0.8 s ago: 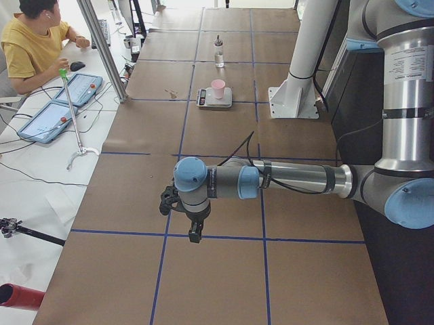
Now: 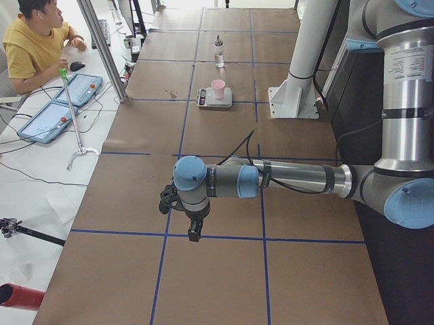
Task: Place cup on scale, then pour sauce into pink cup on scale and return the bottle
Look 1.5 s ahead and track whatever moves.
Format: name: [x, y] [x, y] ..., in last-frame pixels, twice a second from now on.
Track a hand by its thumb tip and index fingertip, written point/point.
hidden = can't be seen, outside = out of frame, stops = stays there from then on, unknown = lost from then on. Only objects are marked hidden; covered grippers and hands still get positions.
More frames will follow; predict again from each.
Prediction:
hand on the right: [75, 46]/[82, 50] [75, 47]/[81, 51] [81, 38]/[86, 39] [86, 29]/[90, 28]

